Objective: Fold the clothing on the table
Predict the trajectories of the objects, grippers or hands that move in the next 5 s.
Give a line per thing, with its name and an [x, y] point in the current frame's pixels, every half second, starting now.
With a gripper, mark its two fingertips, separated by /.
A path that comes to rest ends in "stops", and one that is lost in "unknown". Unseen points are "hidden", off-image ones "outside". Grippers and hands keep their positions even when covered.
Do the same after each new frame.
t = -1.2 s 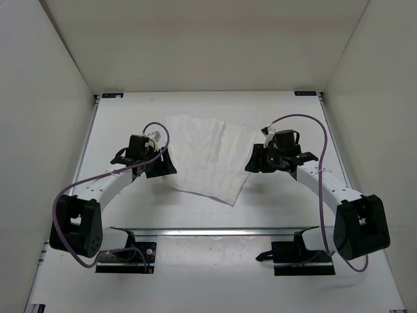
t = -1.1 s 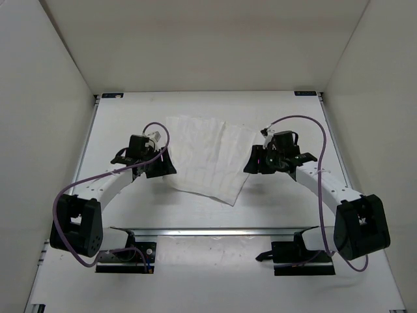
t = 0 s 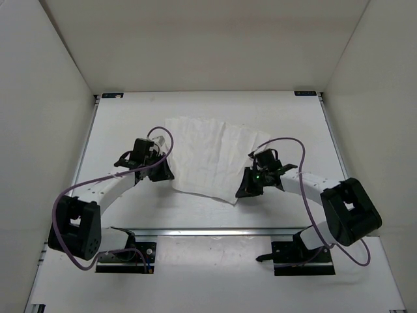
white pleated skirt: [212, 157] [203, 102] [211, 163] [217, 175] [220, 172] [221, 163] [220, 157] [220, 157] [229, 153] [225, 140] [216, 137]
left gripper: [174, 179]/[171, 179] [165, 111]/[162, 114] [171, 194]/[169, 195] [172, 195]/[170, 197] [178, 173]/[173, 176] [185, 147]/[177, 151] [175, 156]/[165, 162] [177, 174]/[166, 180] [181, 166]/[179, 168] [193, 157]/[191, 158] [197, 155]/[192, 158]
right gripper: [235, 196]/[238, 198] [240, 107]/[243, 111] [247, 191]/[249, 193] [256, 199]/[258, 200] [258, 179]/[261, 181] [257, 153]/[261, 156] [259, 162]/[270, 170] [257, 167]/[264, 176] [269, 166]/[271, 169] [238, 143]/[240, 145] [203, 140]/[208, 141]

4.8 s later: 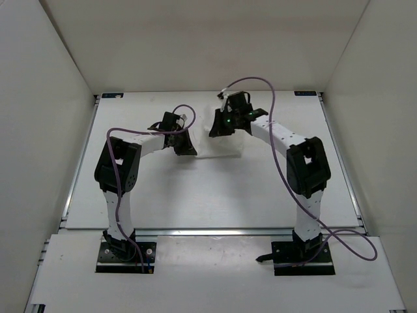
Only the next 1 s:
left gripper: [197, 154]/[195, 155] [196, 156]/[187, 162] [189, 168]/[173, 176]
right gripper: [208, 135]/[211, 137] [194, 148]/[203, 149] [244, 135]/[255, 144]

